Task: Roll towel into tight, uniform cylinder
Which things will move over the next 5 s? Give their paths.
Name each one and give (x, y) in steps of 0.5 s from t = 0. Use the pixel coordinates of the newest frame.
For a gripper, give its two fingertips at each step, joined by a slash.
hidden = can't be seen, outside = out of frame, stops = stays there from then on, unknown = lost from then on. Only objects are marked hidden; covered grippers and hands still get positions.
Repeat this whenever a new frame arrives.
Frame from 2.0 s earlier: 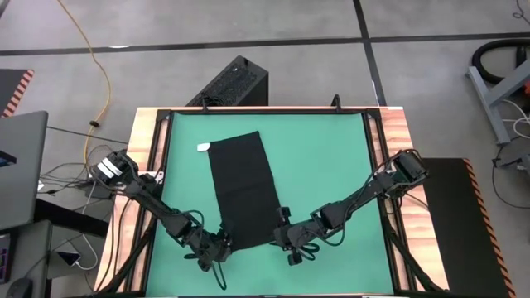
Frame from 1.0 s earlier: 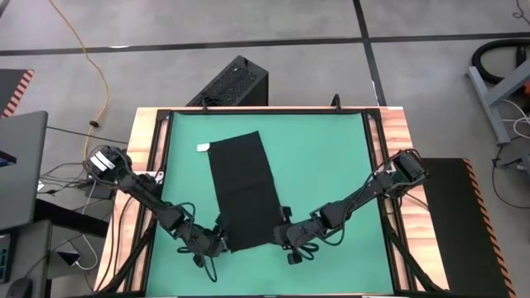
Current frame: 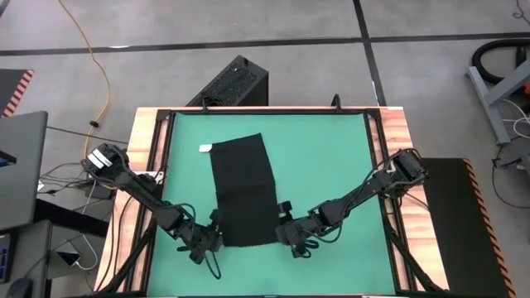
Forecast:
robot's left gripper: (224, 241)/(224, 241) (222, 236)/(222, 236) (222, 236)/(222, 236) (222, 236)/(222, 236) (227, 254)/(227, 254) (228, 252)/(228, 252) (224, 239)/(224, 239) (220, 233)/(220, 233) (220, 230)/(221, 232) (218, 232)/(219, 237) (223, 229)/(223, 229)
robot's right gripper: (275, 236)/(272, 229) (280, 239)/(272, 228) (274, 243)/(267, 232) (273, 235)/(272, 232) (269, 248)/(269, 247) (270, 243)/(270, 243) (270, 233)/(270, 232) (270, 225)/(270, 224) stops

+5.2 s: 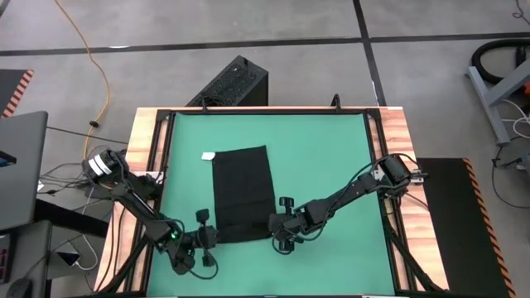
black towel with white tag: (243, 195) (243, 195) (243, 195) (243, 195) (243, 195) (238, 203) stops
robot's left gripper: (229, 234)/(229, 234) (229, 232)/(229, 232) (228, 234)/(228, 234) (228, 234)/(228, 234) (227, 234)/(227, 234) (227, 246)/(227, 246) (227, 247)/(227, 247) (227, 248)/(227, 248) (226, 249)/(226, 249) (222, 252)/(222, 252) (226, 260)/(226, 260)
robot's right gripper: (273, 227)/(273, 226) (273, 227)/(273, 225) (273, 231)/(271, 220) (271, 239)/(267, 226) (274, 235)/(271, 225) (274, 230)/(274, 229) (271, 228)/(271, 227) (267, 221)/(267, 220) stops

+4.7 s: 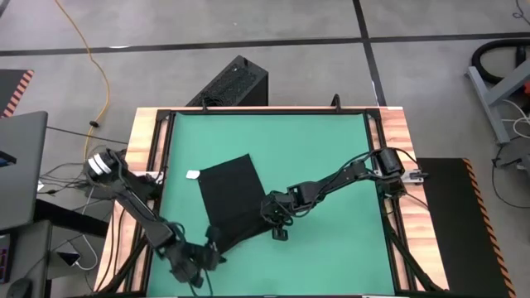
robot's left gripper: (226, 262)/(226, 262) (225, 252)/(225, 252) (226, 256)/(226, 256) (228, 260)/(228, 260) (227, 241)/(227, 241) (225, 236)/(225, 236) (221, 233)/(221, 233) stops
robot's right gripper: (266, 222)/(266, 222) (266, 222)/(266, 222) (266, 222)/(266, 221) (265, 222)/(265, 221) (265, 222)/(265, 221) (265, 222)/(265, 222) (266, 221)/(265, 218) (274, 227)/(269, 213) (271, 236)/(265, 222) (268, 231)/(262, 218) (270, 222)/(266, 211)

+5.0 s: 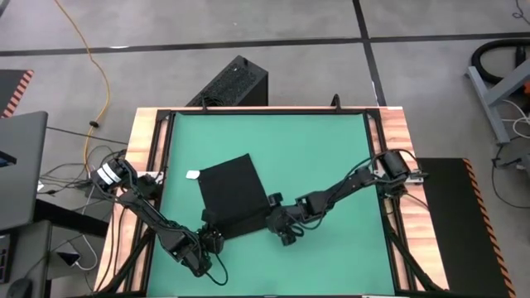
robot's left gripper: (221, 232)/(221, 232) (226, 238)/(226, 238) (232, 235)/(232, 235) (230, 239)/(230, 239) (228, 244)/(228, 244) (229, 238)/(229, 238) (231, 232)/(231, 232) (230, 231)/(230, 231) (228, 234)/(228, 234) (222, 238)/(222, 238) (219, 221)/(219, 221)
robot's right gripper: (270, 222)/(266, 211) (269, 222)/(269, 221) (269, 233)/(269, 232) (266, 232)/(266, 231) (266, 219)/(266, 218) (265, 213)/(266, 213) (265, 212)/(266, 212) (263, 202)/(263, 201) (259, 193)/(259, 192) (265, 201)/(265, 200) (266, 211)/(266, 211)

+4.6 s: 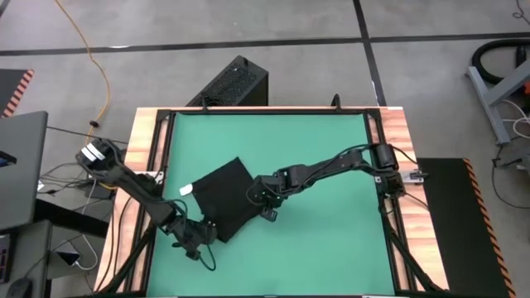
black towel with white tag: (229, 199) (231, 202) (233, 205) (235, 208) (234, 211) (231, 212) (229, 213) stops
robot's left gripper: (219, 238)/(219, 238) (224, 222)/(224, 222) (231, 225)/(231, 225) (232, 226)/(232, 226) (232, 231)/(232, 231) (231, 232)/(231, 232) (224, 263)/(223, 266) (224, 261)/(222, 267) (226, 256)/(224, 261) (224, 254)/(224, 255) (224, 247)/(224, 247)
robot's right gripper: (264, 203)/(264, 202) (265, 213)/(265, 213) (264, 221)/(264, 220) (263, 211)/(263, 210) (263, 217)/(263, 217) (262, 216)/(262, 216) (258, 214)/(258, 213) stops

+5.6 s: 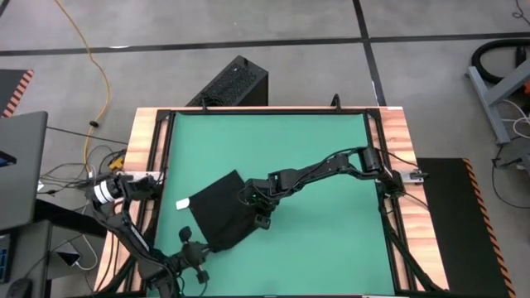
robot's left gripper: (218, 247)/(218, 247) (216, 245)/(216, 245) (212, 250)/(212, 250) (205, 258)/(205, 259) (223, 245)/(223, 245) (224, 244)/(224, 244) (221, 238)/(221, 238) (219, 236)/(219, 236) (216, 236)/(216, 236) stops
robot's right gripper: (257, 215)/(257, 214) (258, 215)/(258, 214) (257, 215)/(258, 214) (258, 215)/(258, 214) (257, 215)/(258, 214) (257, 215)/(257, 214) (256, 215)/(256, 213) (258, 215)/(257, 209) (264, 216)/(258, 203) (255, 225)/(247, 214) (254, 218)/(248, 209)

